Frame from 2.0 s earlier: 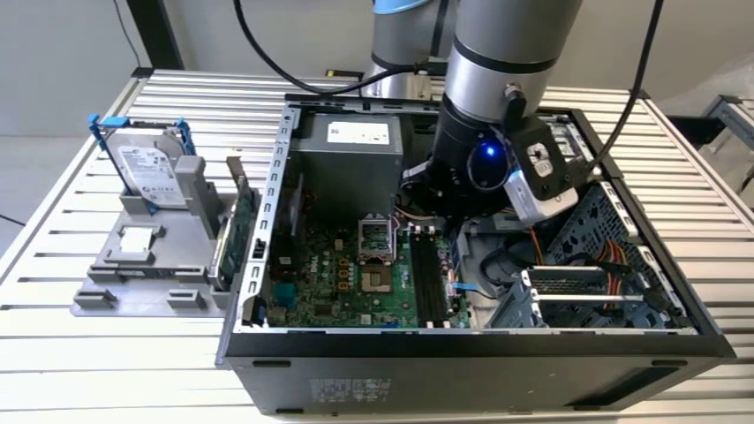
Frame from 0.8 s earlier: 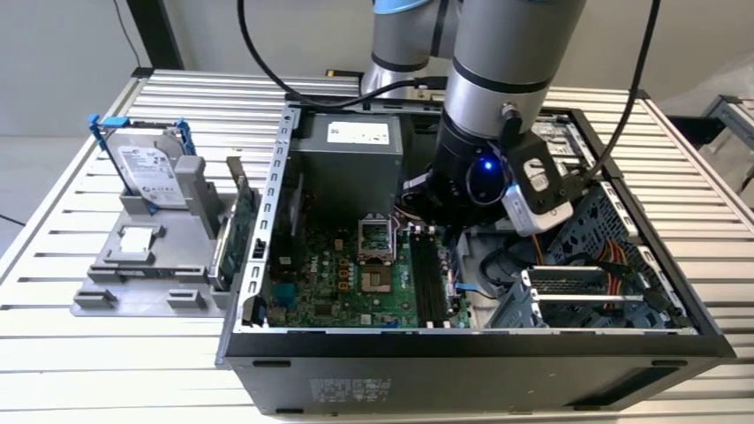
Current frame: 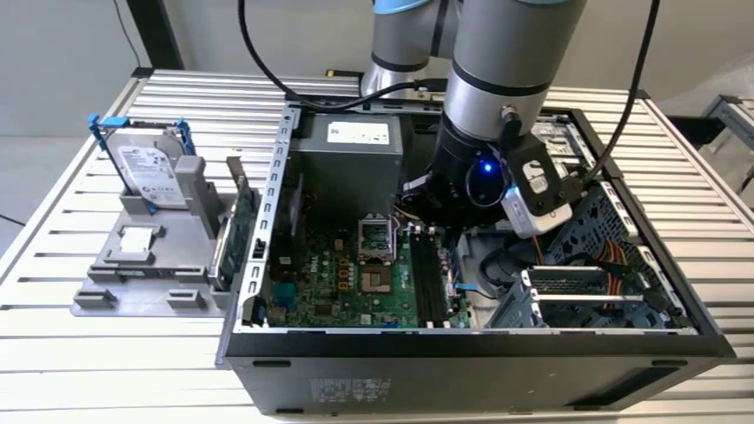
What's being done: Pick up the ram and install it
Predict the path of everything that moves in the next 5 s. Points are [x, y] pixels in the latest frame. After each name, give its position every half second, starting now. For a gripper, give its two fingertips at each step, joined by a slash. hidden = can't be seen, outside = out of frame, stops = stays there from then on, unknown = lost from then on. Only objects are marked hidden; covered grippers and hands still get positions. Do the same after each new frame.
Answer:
RAM stick: [451, 250] [451, 251] [450, 255] [449, 259] [448, 262] [447, 265] [446, 268] [445, 270] [445, 273] stops
gripper: [449, 242]/[449, 242] [449, 244]/[449, 244] [449, 248]/[449, 248] [447, 251]/[447, 251] [446, 255]/[446, 255] [445, 260]/[445, 260] [444, 263]/[444, 263] [444, 265]/[444, 265] [443, 267]/[443, 267] stops

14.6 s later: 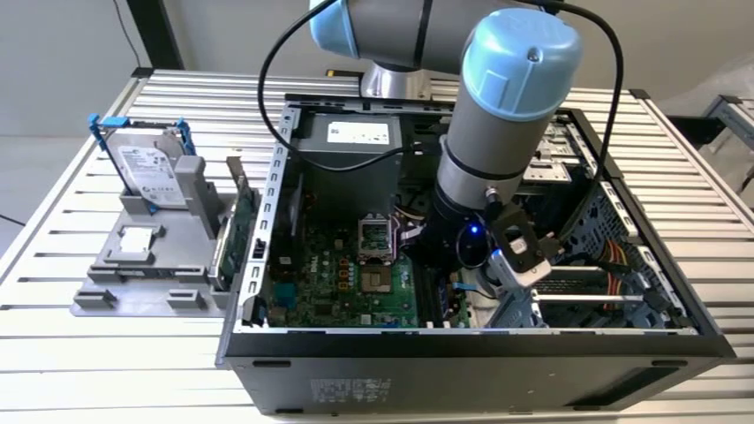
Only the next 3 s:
gripper: [440, 279]/[440, 279] [439, 280]/[439, 280] [439, 280]/[439, 280] [473, 275]/[409, 274] [474, 273]/[410, 272] [478, 265]/[412, 263] [481, 259]/[413, 258]

